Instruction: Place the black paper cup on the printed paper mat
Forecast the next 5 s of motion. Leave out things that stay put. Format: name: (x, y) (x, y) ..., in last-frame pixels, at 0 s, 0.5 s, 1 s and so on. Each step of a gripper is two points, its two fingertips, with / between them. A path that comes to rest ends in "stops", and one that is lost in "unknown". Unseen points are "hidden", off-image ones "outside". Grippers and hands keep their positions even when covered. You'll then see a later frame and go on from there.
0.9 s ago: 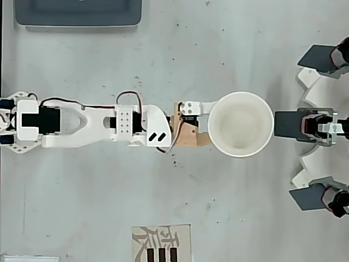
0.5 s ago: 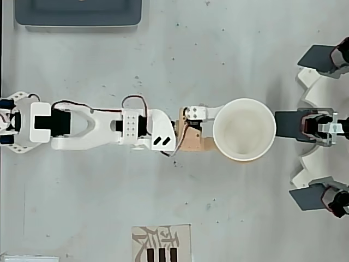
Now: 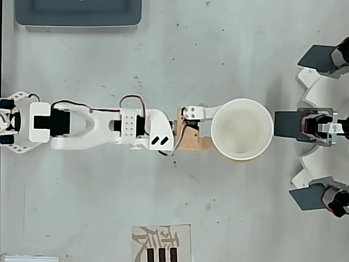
black paper cup with white interior: (242, 130) (229, 131) (201, 130) (174, 133) (156, 148) (143, 191) (137, 230) (143, 253) (151, 256) (159, 260) (160, 259)
gripper: (243, 134)/(243, 130) (230, 134)/(230, 129) (202, 133)/(202, 127) (177, 135)/(177, 129) (160, 152)/(161, 147) (146, 193)/(149, 188) (139, 233)/(142, 229) outside outside outside outside

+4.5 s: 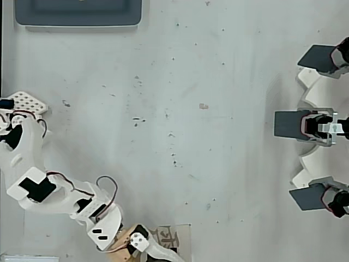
gripper: outside outside outside outside/(169, 261) outside/(153, 246) (118, 246)/(147, 217) (136, 208)/(156, 172) (156, 172)/(167, 134) (190, 145)/(194, 109) (220, 141)/(222, 114) (235, 137)/(236, 116)

